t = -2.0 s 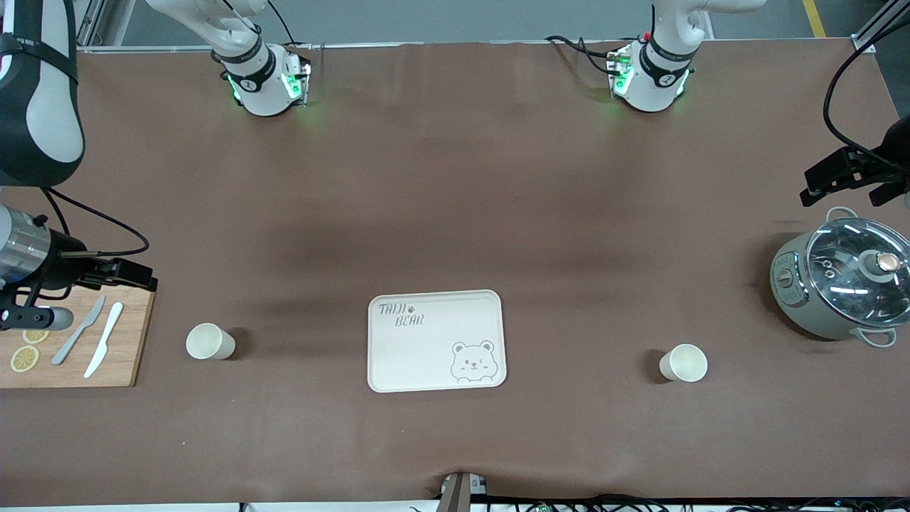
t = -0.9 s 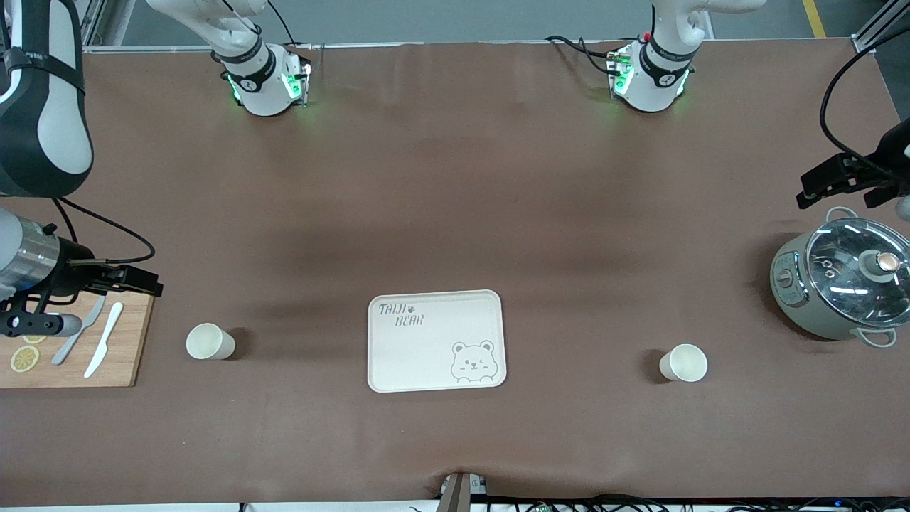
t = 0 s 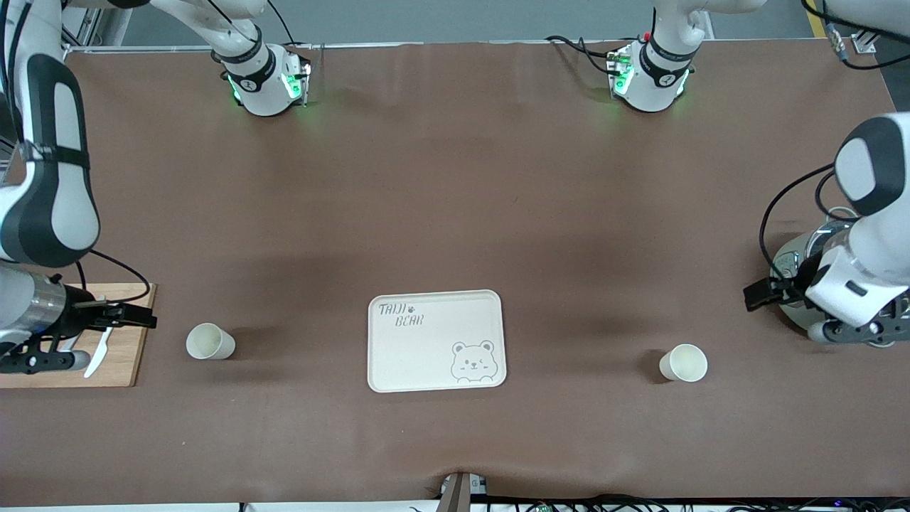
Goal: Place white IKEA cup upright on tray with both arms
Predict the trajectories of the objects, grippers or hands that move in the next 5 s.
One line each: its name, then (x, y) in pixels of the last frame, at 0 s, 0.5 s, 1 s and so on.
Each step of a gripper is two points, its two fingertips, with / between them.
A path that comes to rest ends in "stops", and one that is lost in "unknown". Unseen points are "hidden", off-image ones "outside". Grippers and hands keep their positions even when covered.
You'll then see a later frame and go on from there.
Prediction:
white cup: (210, 341) (210, 341) (210, 341) (210, 341) (210, 341) (210, 342) (208, 344) (206, 344) (215, 342) (248, 339) (309, 329)
white cup: (684, 364) (684, 364) (684, 364) (684, 364) (684, 364) (685, 369) (679, 376) (655, 378) (599, 368) (546, 349) (510, 333)
robot's left gripper: (751, 305)/(805, 302) (721, 346)/(770, 343) (701, 359)/(745, 358) (688, 363)/(729, 360) (690, 365)/(708, 363) (697, 367)/(698, 366) (704, 380)/(706, 380) (670, 378)/(672, 378) (611, 366)/(613, 365) (556, 346)/(558, 345) (518, 327)/(519, 327)
robot's right gripper: (108, 326)/(153, 323) (140, 338)/(181, 335) (149, 341)/(188, 338) (159, 343)/(197, 341) (167, 347)/(204, 345) (174, 348)/(207, 346) (193, 347)/(196, 347) (196, 348)/(197, 347) (205, 343)/(206, 343) (235, 338)/(236, 338) (298, 325)/(299, 325)

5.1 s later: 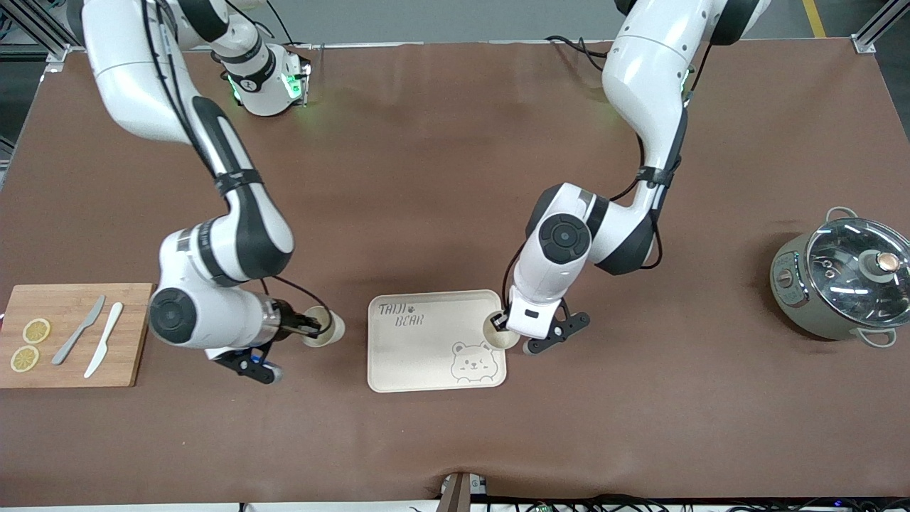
white cup: (323, 327) (381, 317) (385, 325) (397, 329) (404, 330) stops
white cup: (502, 330) (479, 324) stops
robot's left gripper: (512, 326)/(513, 326) (491, 321)/(493, 321) (485, 323)/(493, 320) (476, 335)/(507, 319) (517, 354)/(553, 334) (582, 347)/(622, 330) (635, 339)/(678, 325) (690, 322)/(737, 315) (733, 293)/(785, 293) (763, 267)/(821, 268) (778, 257)/(838, 258)
robot's right gripper: (312, 321)/(313, 322) (372, 318)/(373, 318) (377, 327)/(379, 328) (390, 325)/(391, 326) (396, 326)/(397, 327) (394, 325)/(403, 330) (378, 316)/(409, 334) (350, 274)/(389, 294) (258, 210)/(307, 224) (132, 197)/(187, 201) (58, 201)/(113, 202)

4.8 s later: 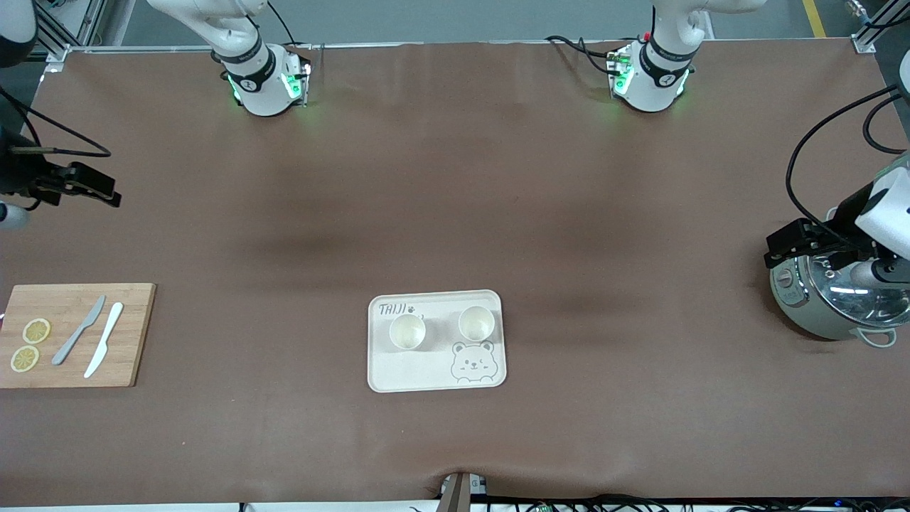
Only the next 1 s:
robot's left gripper: (769, 263)/(828, 265) (793, 252)/(854, 252) (793, 252)/(855, 252)

